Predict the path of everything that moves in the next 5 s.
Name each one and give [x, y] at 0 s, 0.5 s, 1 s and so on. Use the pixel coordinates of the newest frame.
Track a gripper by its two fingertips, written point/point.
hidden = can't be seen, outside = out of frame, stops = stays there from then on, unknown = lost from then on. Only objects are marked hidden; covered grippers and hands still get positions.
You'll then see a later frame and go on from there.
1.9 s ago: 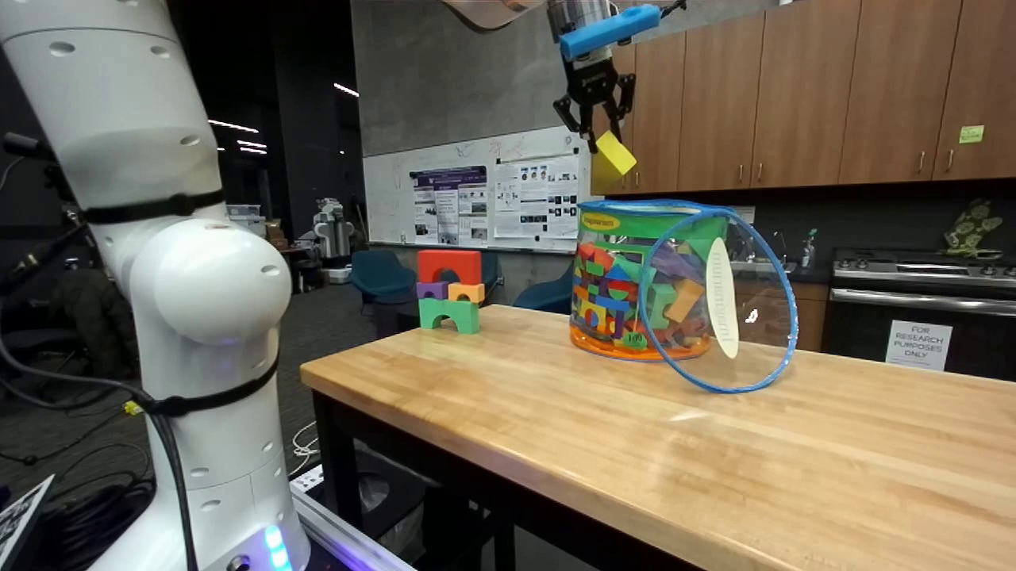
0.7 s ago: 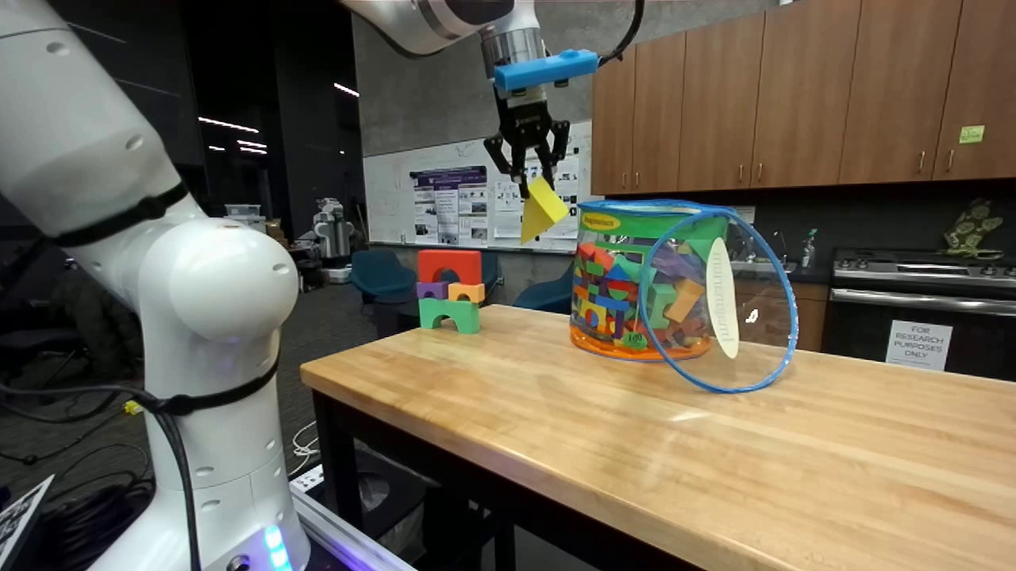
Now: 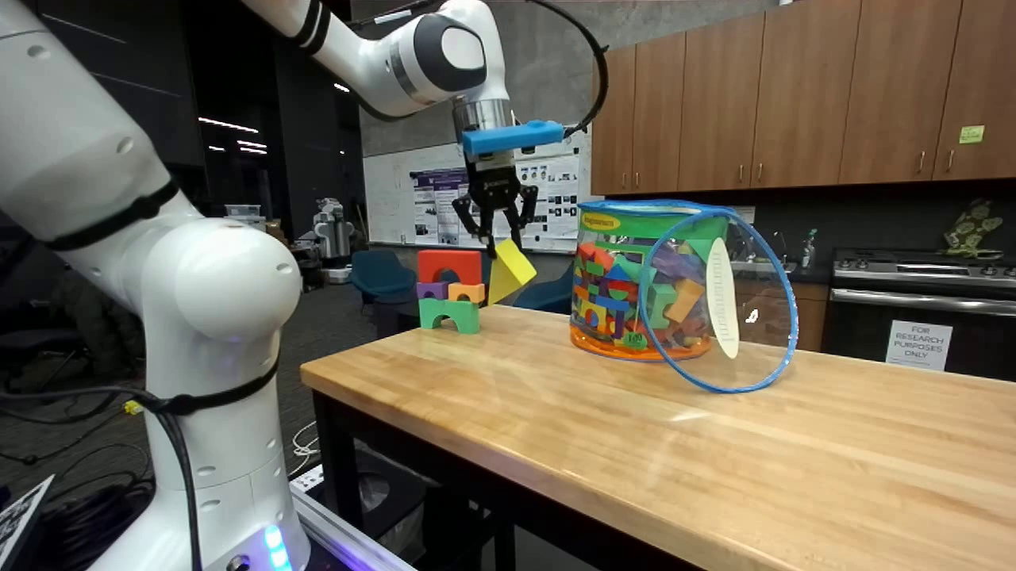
yellow triangular foam block: [508, 271] [526, 319] [544, 339] [563, 358] stops
gripper: [517, 255]/[495, 260] [517, 236]/[491, 250] [532, 224]/[494, 253] [544, 259]/[503, 286] [549, 301]/[524, 315] [541, 326]/[541, 326] [540, 335]/[540, 335] [546, 338]/[546, 338] [551, 344]/[551, 344] [553, 342]/[552, 342] [540, 357]/[540, 358]

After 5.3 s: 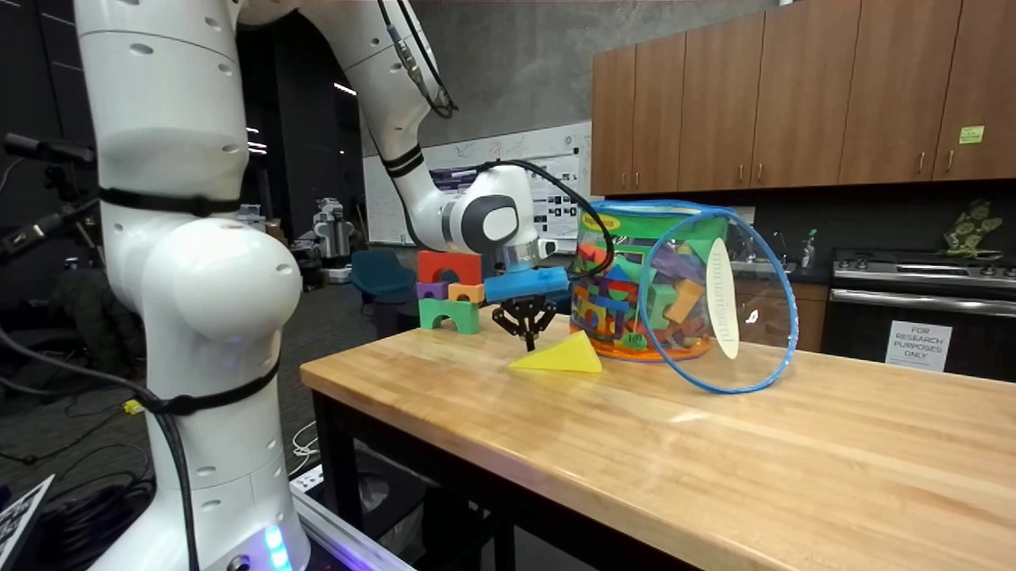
yellow triangular foam block: [564, 355] [564, 355] [564, 355] [564, 355] [564, 355] [563, 355] [561, 356] [558, 357] [542, 346] [514, 322] [487, 294]
gripper: [531, 350]/[530, 350] [546, 305]/[525, 308] [575, 295]/[533, 301] [543, 308]/[512, 306] [552, 312]/[533, 305] [568, 332]/[554, 325] [576, 342]/[564, 335] [578, 350]/[572, 346] [553, 346]/[549, 343] [523, 310]/[521, 308] [493, 284]/[493, 282]

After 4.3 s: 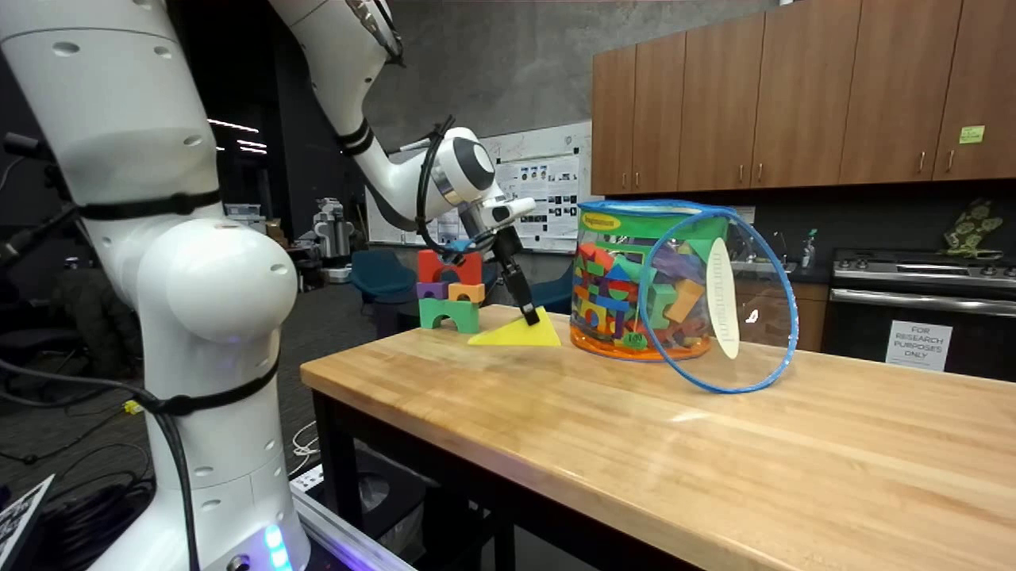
yellow triangular foam block: [522, 332] [496, 303] [473, 276] [471, 256] [462, 247] [453, 238] [447, 231] [441, 226] [430, 222] [433, 224] [440, 229]
gripper: [535, 325]/[532, 322] [501, 290]/[500, 289] [483, 269]/[484, 267] [481, 248]/[482, 246] [473, 240]/[475, 238] [458, 231]/[460, 229] [453, 224]/[457, 222] [446, 218]/[451, 216] [433, 215]/[440, 214] [431, 212]/[439, 211] [443, 222]/[450, 221]

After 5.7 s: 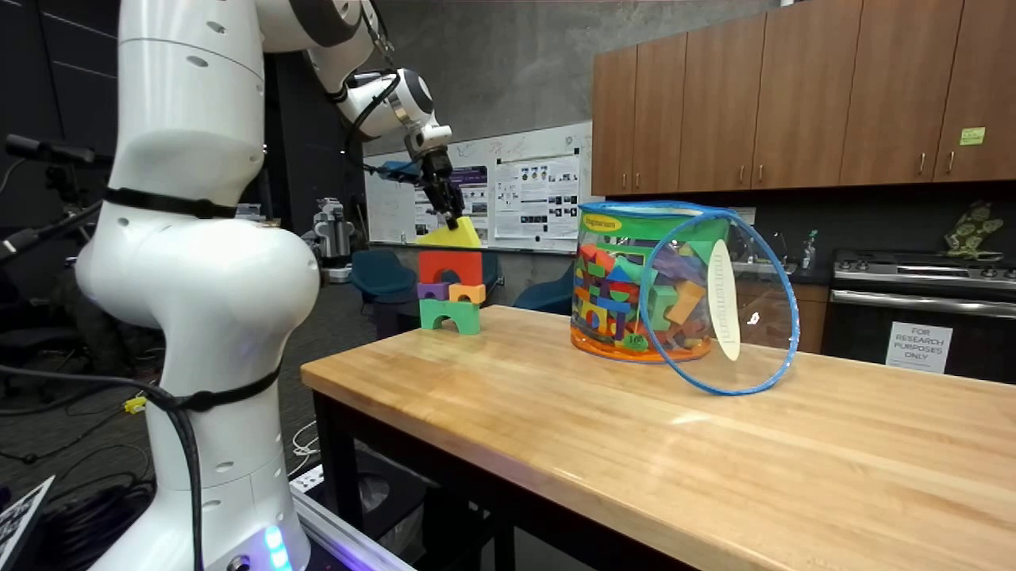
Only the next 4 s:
gripper: [455, 228]/[462, 228] [461, 234]/[468, 234] [463, 235]/[469, 235] [458, 233]/[467, 234] [451, 229]/[463, 229] [436, 216]/[446, 217] [412, 197]/[410, 202] [409, 192]/[392, 200] [441, 197]/[409, 208]

